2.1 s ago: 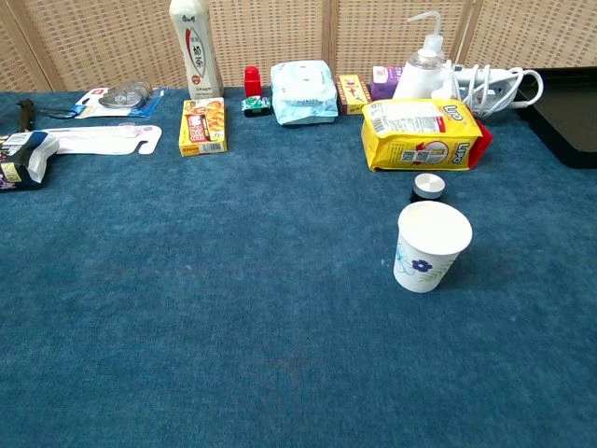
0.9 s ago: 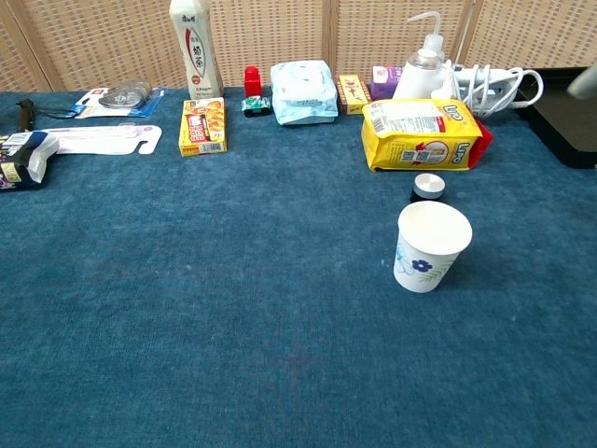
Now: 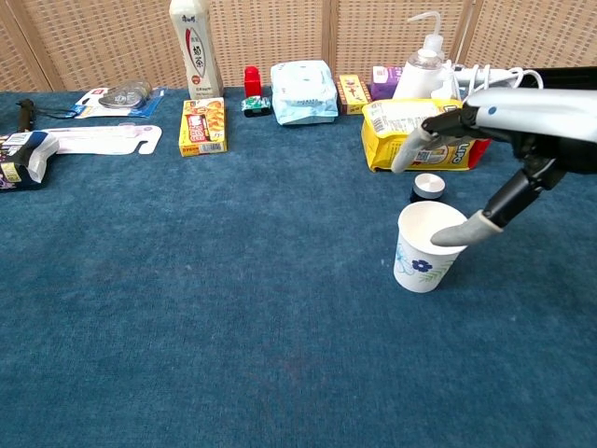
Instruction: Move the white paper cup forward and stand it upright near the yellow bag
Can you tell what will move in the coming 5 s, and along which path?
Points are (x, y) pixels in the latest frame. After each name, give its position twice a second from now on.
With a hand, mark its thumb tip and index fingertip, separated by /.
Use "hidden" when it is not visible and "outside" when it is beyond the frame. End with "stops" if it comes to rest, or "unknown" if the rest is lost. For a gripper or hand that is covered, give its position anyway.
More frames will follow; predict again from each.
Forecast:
white paper cup with flower print: (431, 245) (431, 245) (431, 247) (428, 246) (418, 241) (409, 235) (425, 244) (447, 244) (451, 244) stops
five-fingered robot hand: (433, 240)/(395, 170) (414, 252)/(385, 187) (421, 264)/(401, 205) (421, 260)/(413, 212) (409, 247)/(410, 206) (401, 232)/(407, 198) (424, 239)/(426, 204) (453, 227)/(445, 188) (440, 248)/(424, 205) (430, 265)/(411, 221) (430, 265)/(412, 222)

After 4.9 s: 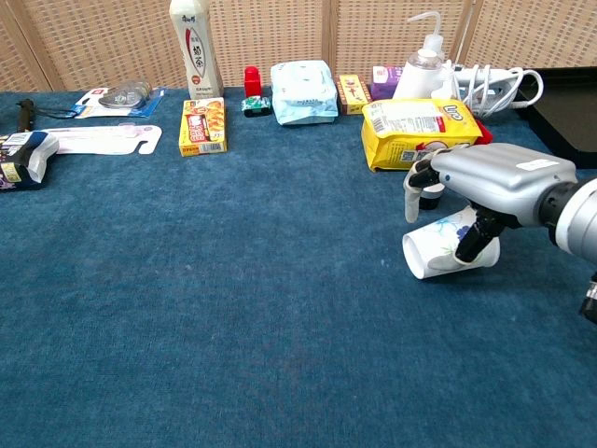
white paper cup with flower print: (452, 243) (462, 244) (461, 236) (423, 180) (391, 149) (402, 141) (418, 145) (429, 155) (441, 180) (437, 177) (437, 177)
five-fingered robot hand: (429, 264)/(410, 220) (436, 271)/(417, 231) (434, 257)/(418, 220) (396, 170)/(396, 138) (373, 127)/(382, 107) (384, 123)/(394, 102) (399, 130)/(409, 107) (410, 137)/(423, 107) (427, 139)/(441, 86) (447, 110)/(455, 62) (523, 133)/(524, 98)

